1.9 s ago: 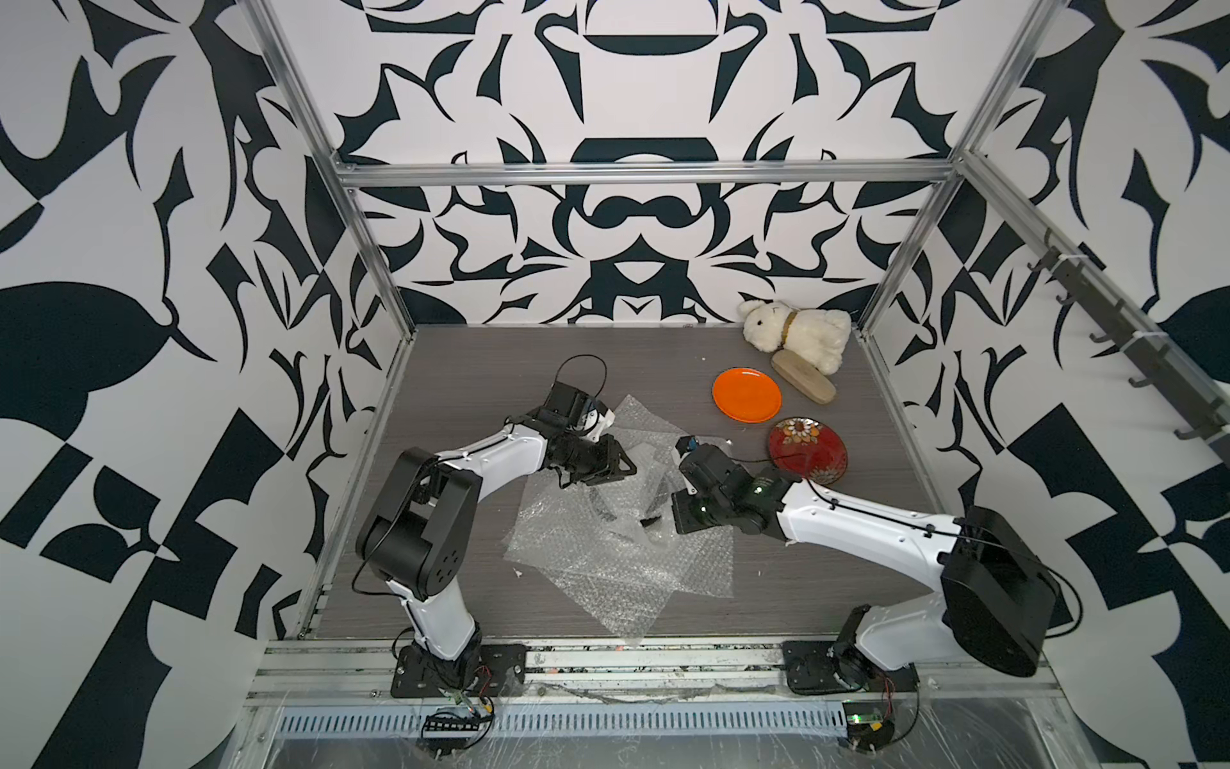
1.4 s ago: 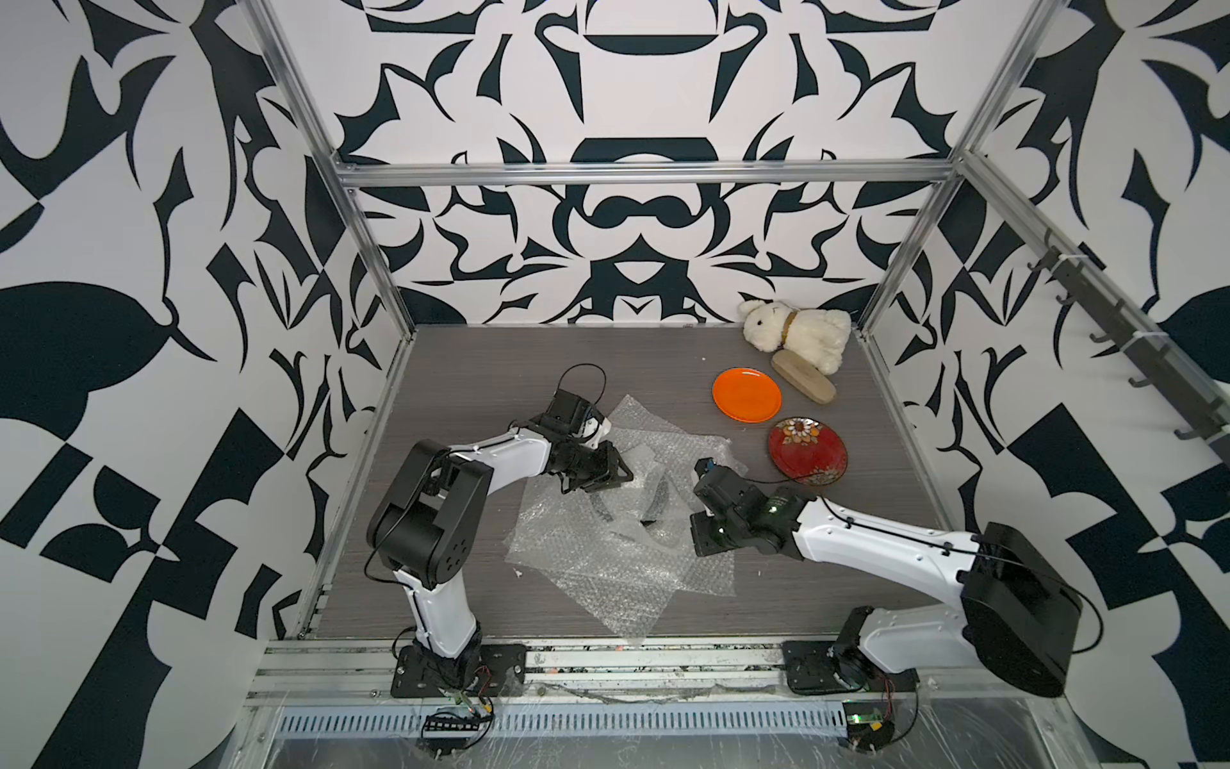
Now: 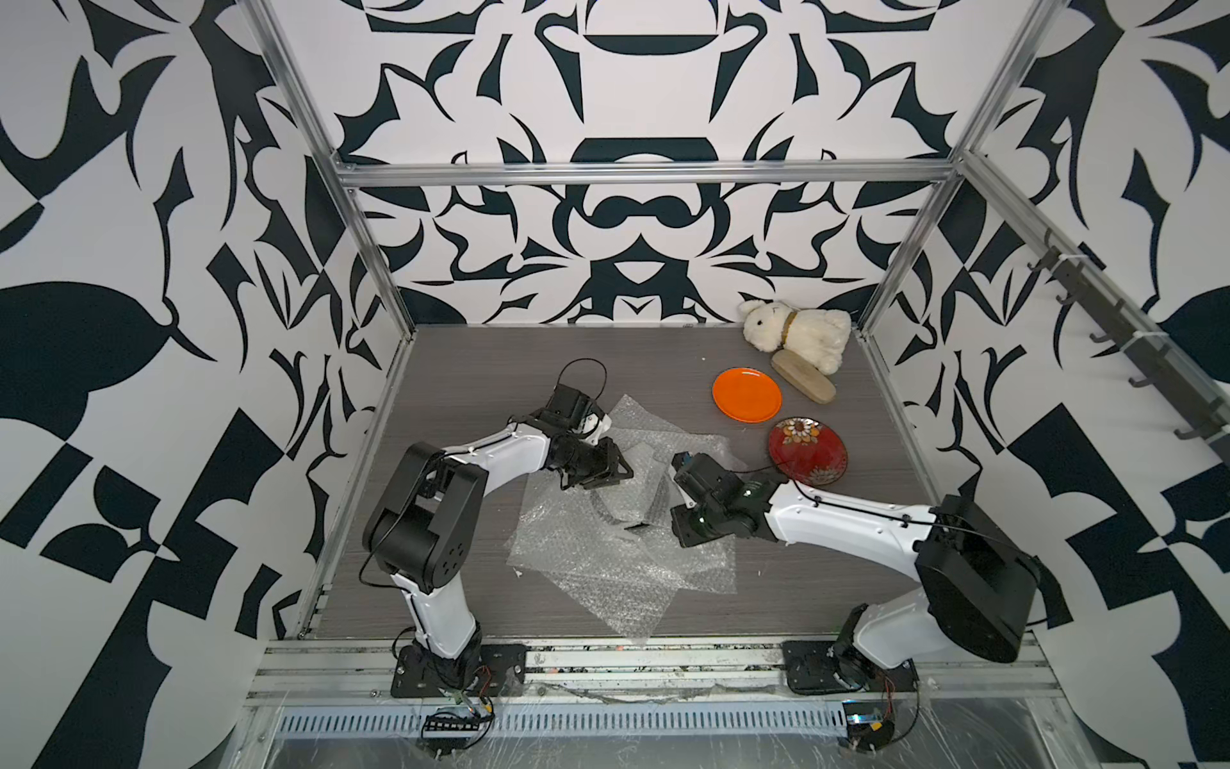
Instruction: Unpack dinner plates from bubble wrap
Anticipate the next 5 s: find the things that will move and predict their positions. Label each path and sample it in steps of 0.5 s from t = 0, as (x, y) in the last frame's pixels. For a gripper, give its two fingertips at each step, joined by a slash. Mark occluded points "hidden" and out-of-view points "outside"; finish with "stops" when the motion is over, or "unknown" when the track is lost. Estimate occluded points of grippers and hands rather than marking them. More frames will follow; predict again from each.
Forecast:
robot's left gripper: (619, 480)/(632, 474) (615, 468)/(635, 466) (622, 489)/(647, 501) (621, 493)/(640, 507) (620, 489)/(639, 503) (626, 494)/(647, 513) (620, 496)/(641, 518) (621, 501)/(631, 512) (627, 506)/(633, 513) (602, 497)/(628, 526) (610, 494)/(634, 523)

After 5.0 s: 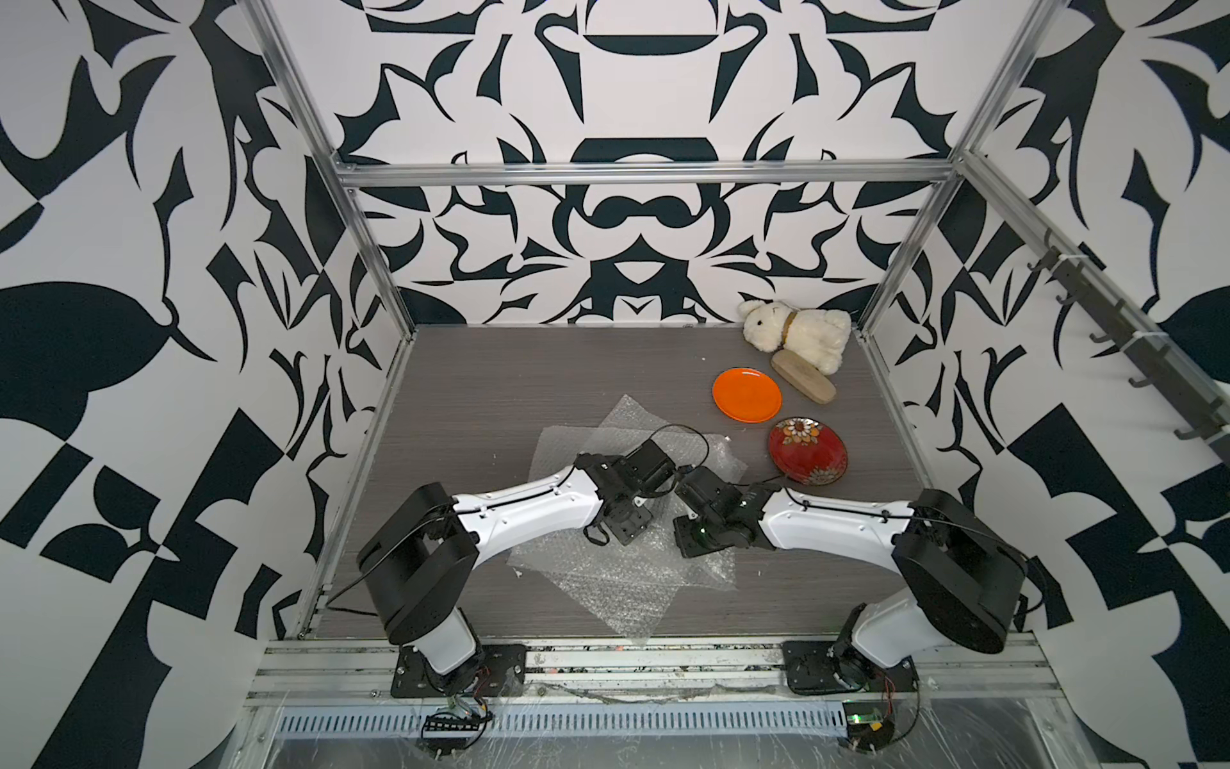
robot's left gripper: (610, 494)/(634, 523) (619, 493)/(630, 507) (604, 468)/(612, 473) (578, 449)/(585, 451) (562, 444)/(572, 445) (553, 433)/(568, 435) (549, 401)/(577, 404) (588, 454)/(613, 455) (615, 463)/(641, 467) (634, 456)/(663, 467) (640, 458)/(671, 470)

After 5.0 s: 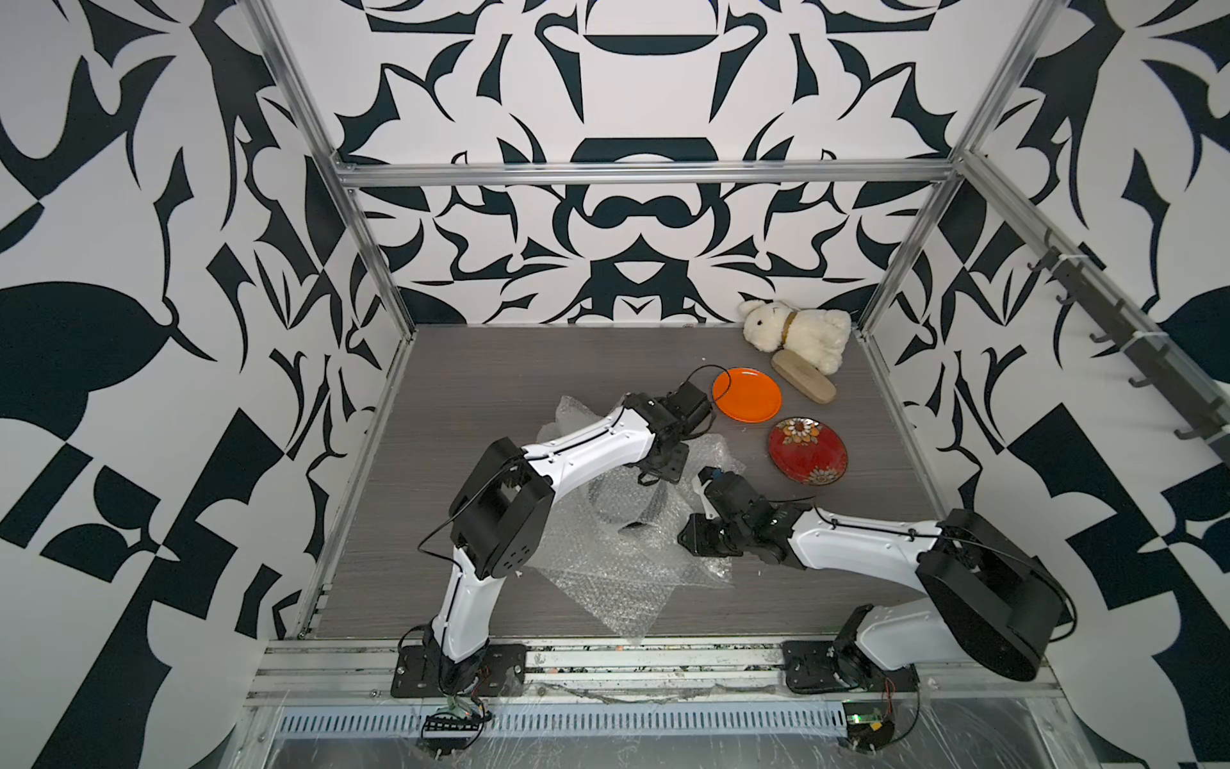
robot's left gripper: (640, 458)/(671, 470) (643, 465)/(669, 475) (647, 468)/(664, 475) (653, 475)/(654, 475) (641, 467)/(642, 467) (596, 488)/(597, 488) (545, 507)/(546, 507) (548, 511)/(549, 510) stops
robot's right gripper: (676, 540)/(684, 541) (676, 540)/(684, 540) (675, 540)/(683, 541) (675, 540)/(683, 541) (675, 540)/(683, 541) (675, 539)/(683, 540) (676, 539)/(684, 539) (677, 535)/(689, 534) (648, 507)/(662, 502) (612, 507)/(622, 501) (594, 505)/(605, 499)

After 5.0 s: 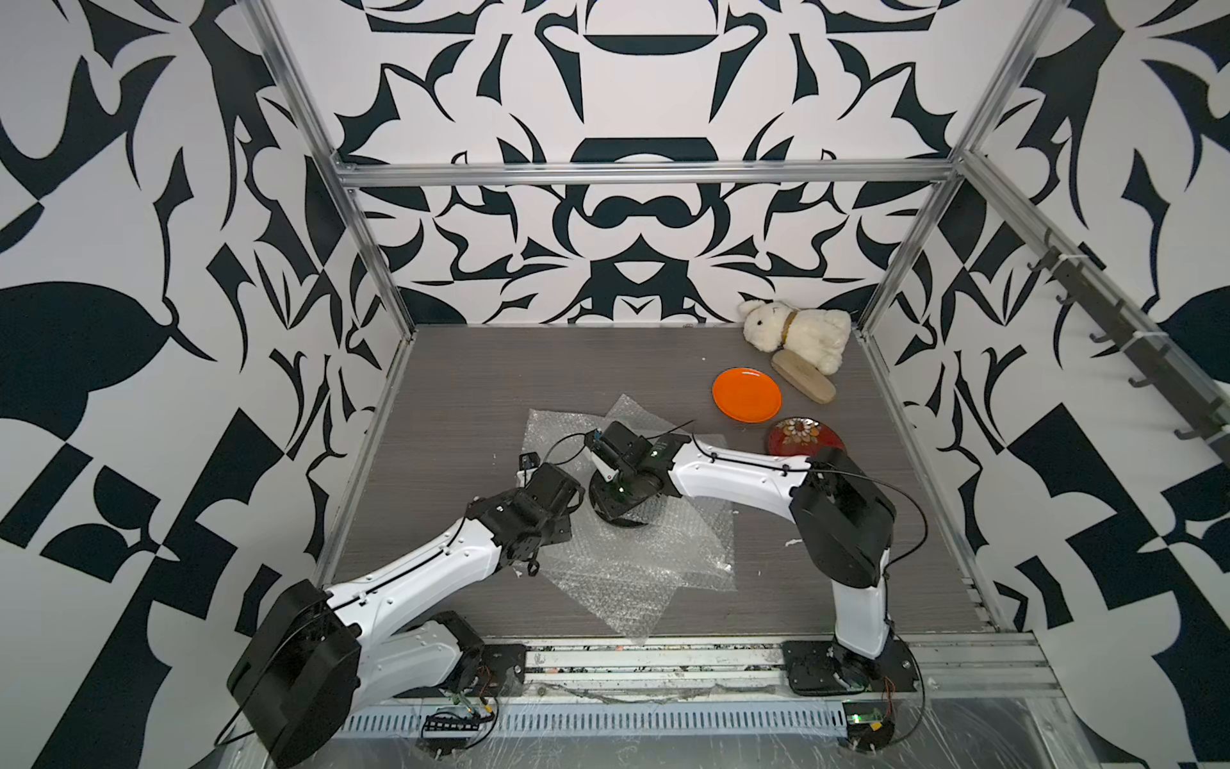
robot's right gripper: (595, 506)/(606, 500) (596, 509)/(607, 502) (595, 511)/(607, 503) (603, 506)/(604, 506) (617, 488)/(617, 487) (649, 456)/(650, 456) (672, 450)/(672, 450) (687, 447)/(689, 447) (701, 440)/(715, 438) (712, 416)/(727, 415) (671, 452)/(683, 451)

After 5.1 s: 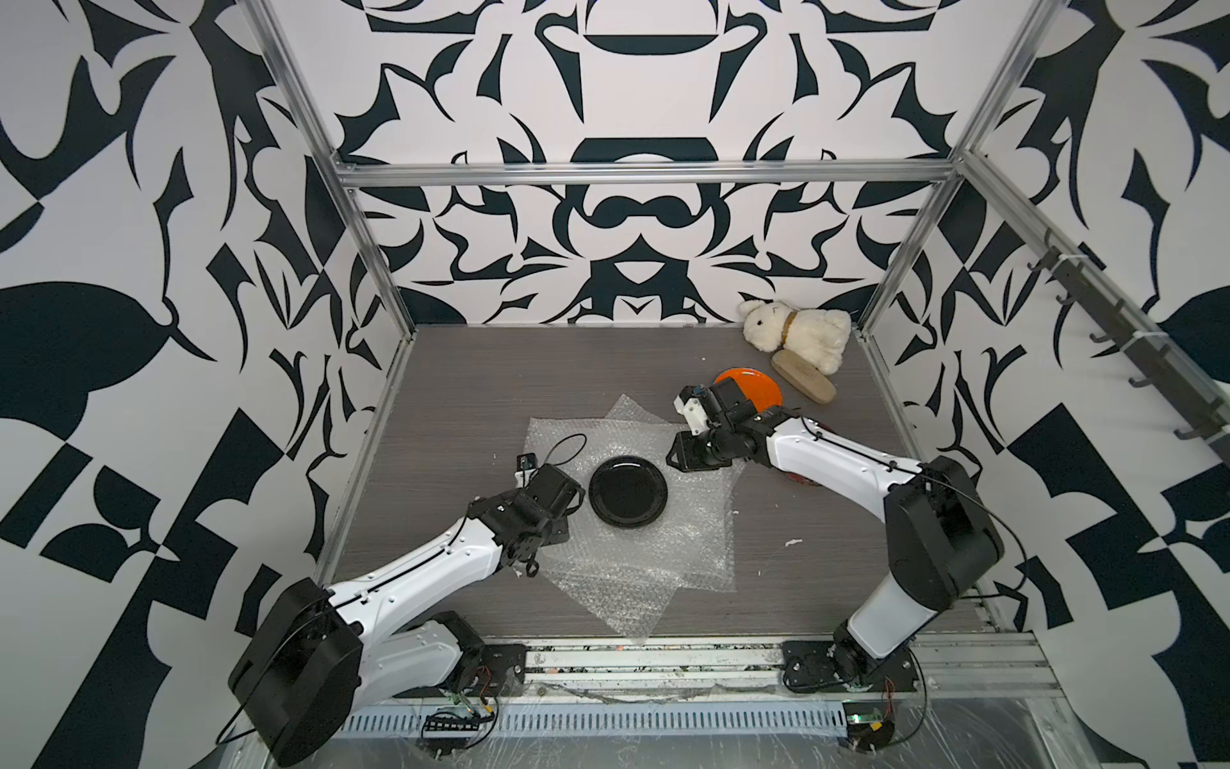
black plate: (628, 492) (628, 492) (628, 492) (628, 492) (630, 492) (629, 492) (627, 492) (638, 474) (661, 426) (668, 385) (675, 371)
robot's left gripper: (543, 520)/(545, 520) (522, 497)/(567, 491) (570, 483)/(596, 478) (584, 495)/(600, 490) (591, 500)/(596, 498) (592, 500)/(595, 499) (585, 501)/(598, 497) (573, 494)/(600, 487) (568, 494)/(595, 486) (569, 494)/(595, 486) (573, 511)/(597, 503)
robot's right gripper: (664, 459)/(676, 459) (656, 471)/(666, 471) (655, 477)/(664, 477) (654, 480)/(665, 481) (653, 481)/(663, 482) (651, 481)/(659, 483) (652, 481)/(654, 481) (666, 468)/(668, 469) (696, 433)/(698, 434) (695, 383)/(696, 384) (697, 371)/(699, 372)

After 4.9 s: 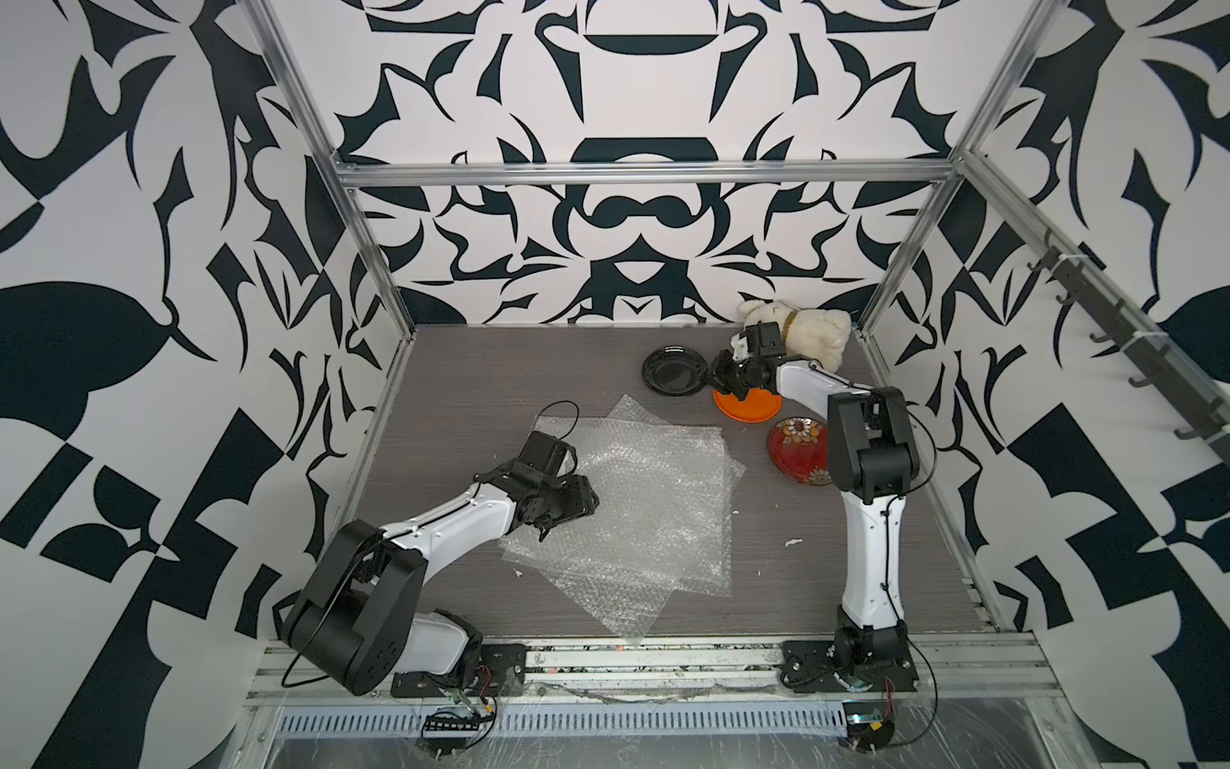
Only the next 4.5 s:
robot's left gripper: (573, 510)/(597, 501) (573, 511)/(597, 503) (573, 511)/(598, 503) (573, 495)/(600, 487) (516, 436)/(556, 431) (421, 443)/(473, 429) (406, 463)/(458, 445) (443, 444)/(492, 436) stops
robot's right gripper: (697, 372)/(698, 373) (698, 369)/(699, 370) (697, 369)/(703, 375) (698, 360)/(708, 367) (732, 356)/(745, 360) (799, 406)/(817, 408) (812, 431)/(831, 434) (819, 439)/(838, 443) (806, 440)/(826, 444) (776, 441)/(822, 443)

